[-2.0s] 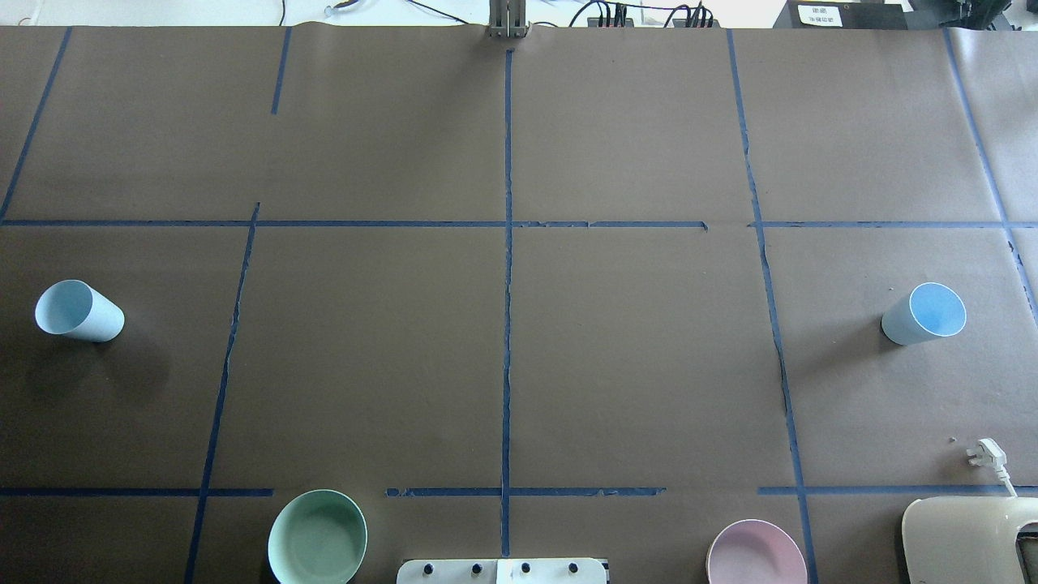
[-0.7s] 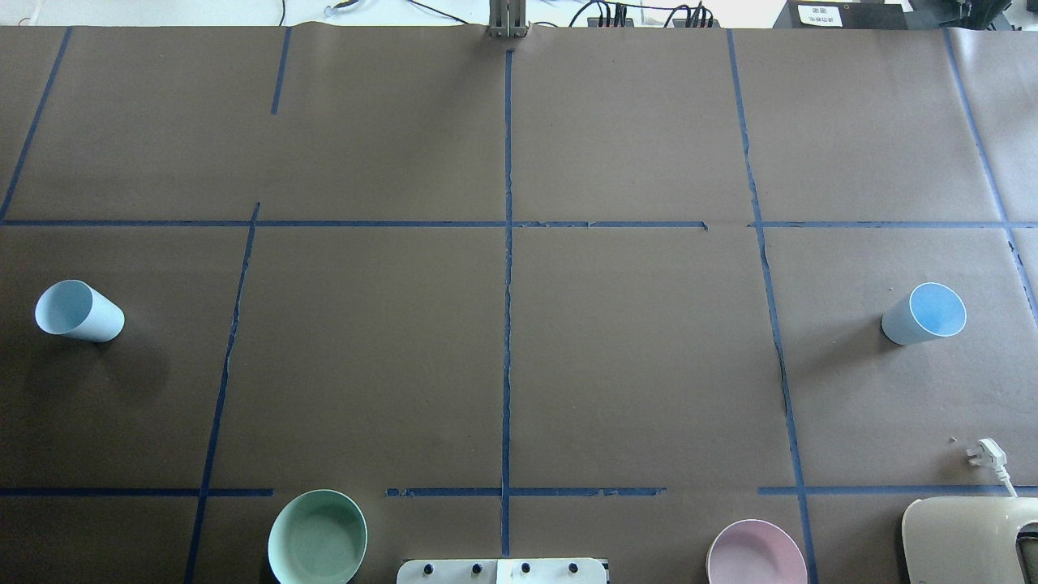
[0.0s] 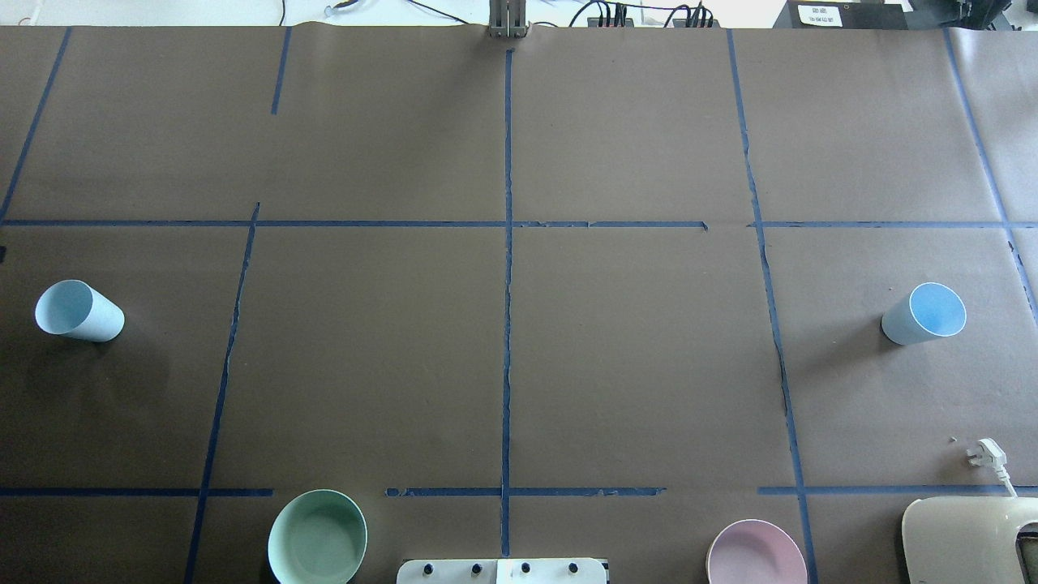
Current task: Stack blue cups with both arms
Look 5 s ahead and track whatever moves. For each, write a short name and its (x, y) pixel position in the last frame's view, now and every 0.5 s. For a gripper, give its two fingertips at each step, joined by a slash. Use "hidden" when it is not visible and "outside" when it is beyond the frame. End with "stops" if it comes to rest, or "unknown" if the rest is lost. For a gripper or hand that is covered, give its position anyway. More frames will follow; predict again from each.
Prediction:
light blue cup: (80, 310) (80, 310) (81, 310) (82, 310) (131, 280) (238, 247) (424, 271) (503, 283) (505, 287) stops
robot's left gripper: outside/(2, 256) (9, 292)/(67, 295) (21, 314)/(78, 316) (59, 317)/(71, 317) (97, 297)/(99, 297) (270, 251)/(273, 251) (452, 269)/(454, 268) (489, 299)/(491, 298) (476, 303)/(503, 298) (442, 299)/(504, 292) (260, 251)/(324, 261)

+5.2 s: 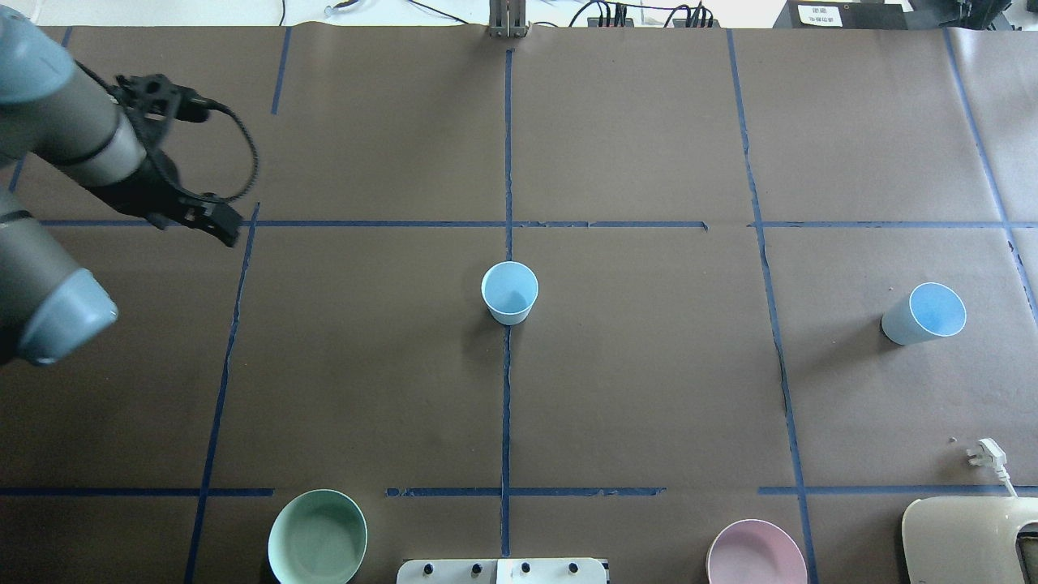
blue cup: (924, 313) (924, 313) (924, 313) (924, 313) (924, 313) (924, 313) (924, 312) (912, 306) (708, 253) (533, 261) (505, 272)
robot's left gripper: (176, 225)/(239, 240) outside outside outside outside stops
robot's right gripper: outside outside (1025, 260)/outside (944, 288)/(1001, 281) (935, 312)/(990, 304) (926, 319)/(976, 312) (934, 319)/(946, 318) (900, 294)/(902, 293) (714, 256)/(716, 256) (560, 269)/(562, 270) (529, 284)/(532, 285)

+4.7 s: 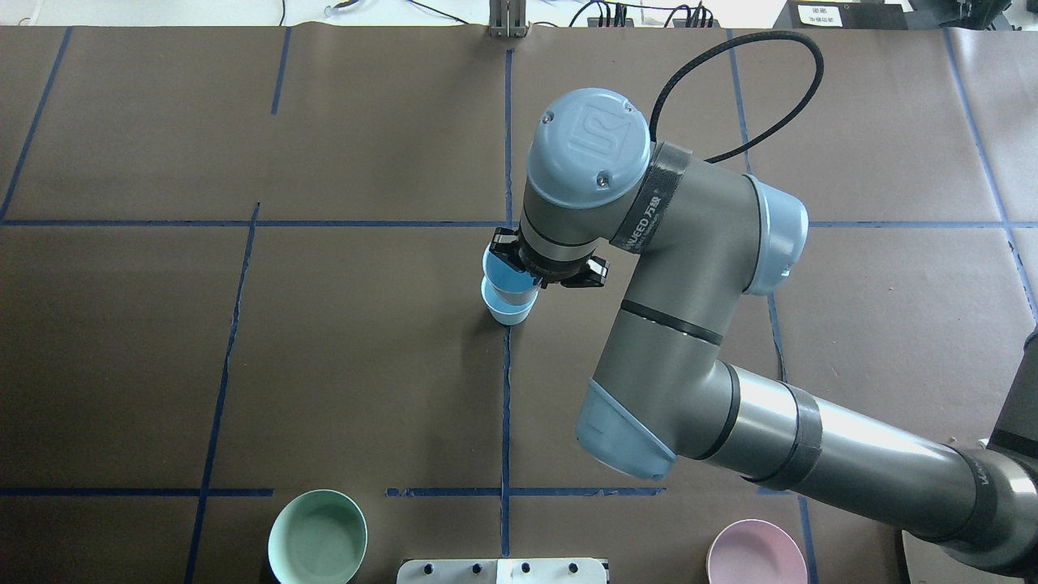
robot's right gripper: (537, 281)/(539, 282) (522, 281)/(525, 282) (523, 280)/(527, 281) (506, 272)/(552, 285) (564, 238)/(630, 248) (815, 196)/(874, 186) outside outside stops

